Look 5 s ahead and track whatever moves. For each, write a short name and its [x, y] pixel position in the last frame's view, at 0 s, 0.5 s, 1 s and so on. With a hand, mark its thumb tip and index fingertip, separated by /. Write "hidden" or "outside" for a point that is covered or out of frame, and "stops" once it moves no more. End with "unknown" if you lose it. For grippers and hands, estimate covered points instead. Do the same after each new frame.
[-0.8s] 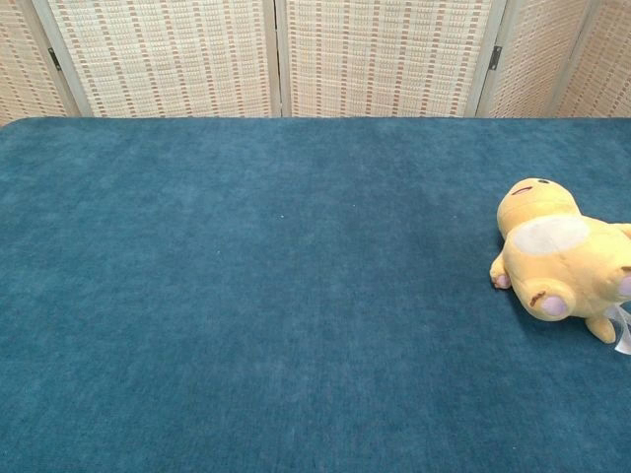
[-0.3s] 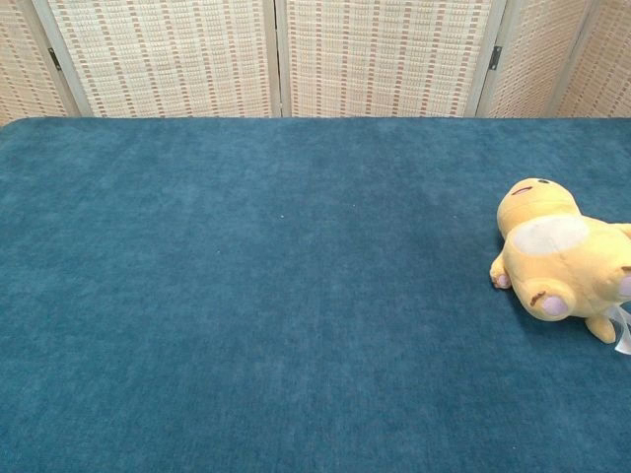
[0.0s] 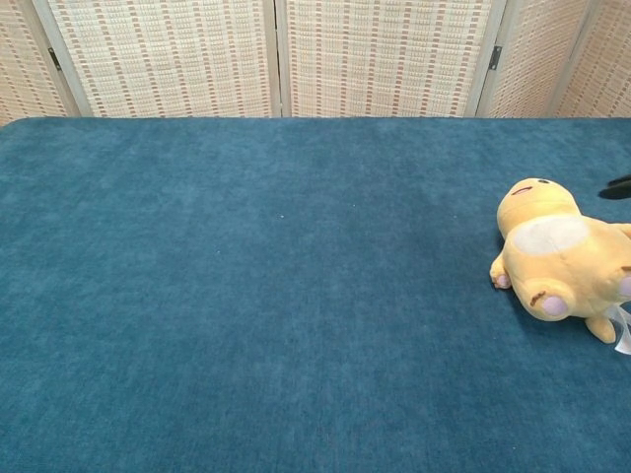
yellow plush toy: [564, 254] [566, 255] [396, 240] [281, 273] [223, 285] [209, 288] [208, 289] [210, 291] [177, 288] [91, 271] [0, 275]
right robot hand: [629, 315]/[599, 194] [589, 293]/[548, 227] [422, 282]/[377, 204] [302, 310]/[254, 230] [328, 337]/[255, 198] outside outside outside outside outside outside
left robot hand: outside outside outside outside outside outside [171, 360]/[249, 222] [219, 363]/[293, 248] [217, 325]/[249, 260] [206, 297]/[208, 264] outside

